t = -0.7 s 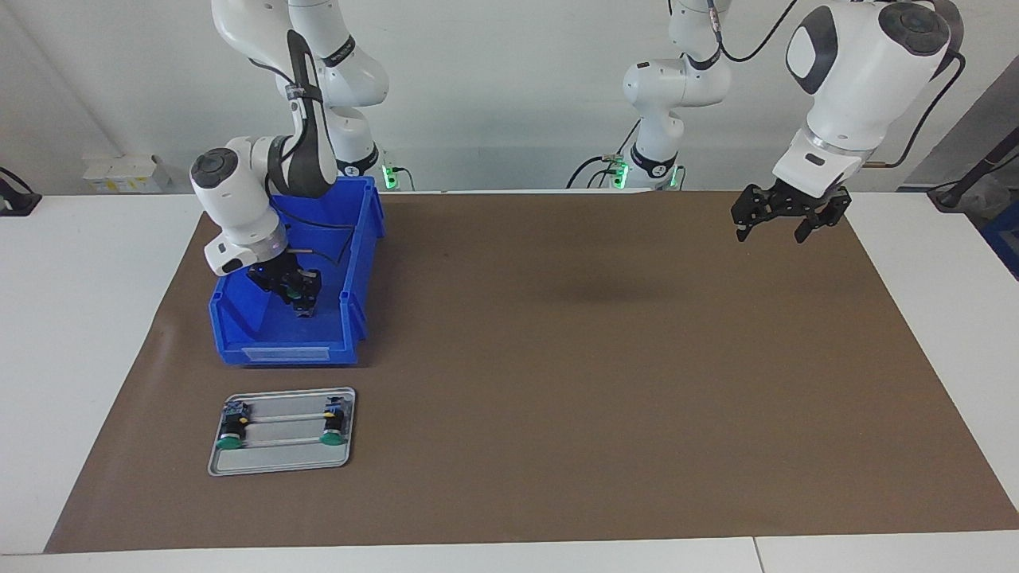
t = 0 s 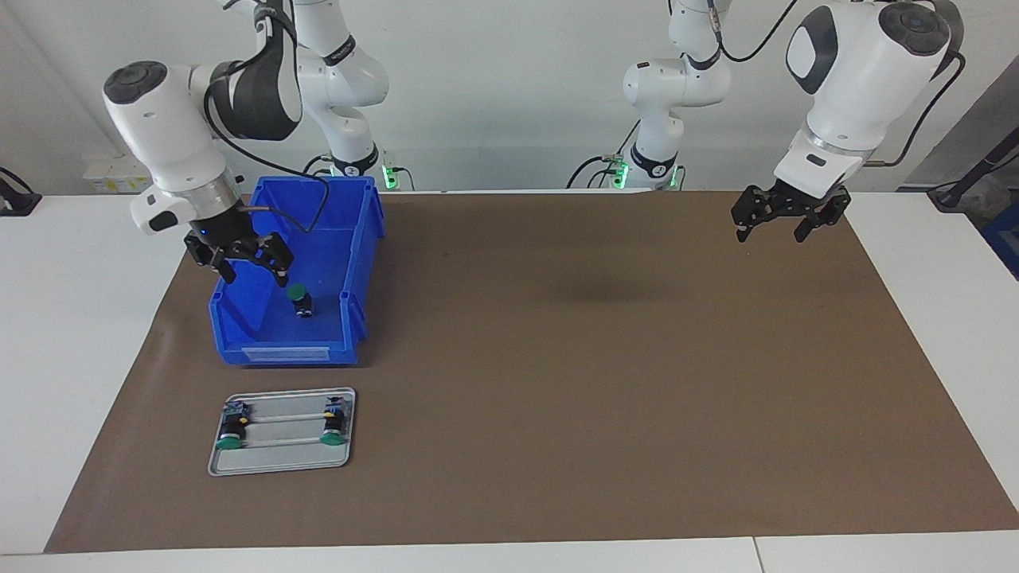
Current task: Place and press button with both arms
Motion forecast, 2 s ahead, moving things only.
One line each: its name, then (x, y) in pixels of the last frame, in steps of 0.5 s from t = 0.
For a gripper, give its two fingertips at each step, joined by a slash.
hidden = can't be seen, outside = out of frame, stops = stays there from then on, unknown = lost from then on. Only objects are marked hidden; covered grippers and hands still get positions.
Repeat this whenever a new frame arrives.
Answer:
robot's right gripper: (235, 281)/(284, 284) (199, 223)/(258, 228) (218, 228)/(278, 231) (223, 229)/(283, 232) (219, 217)/(279, 220)

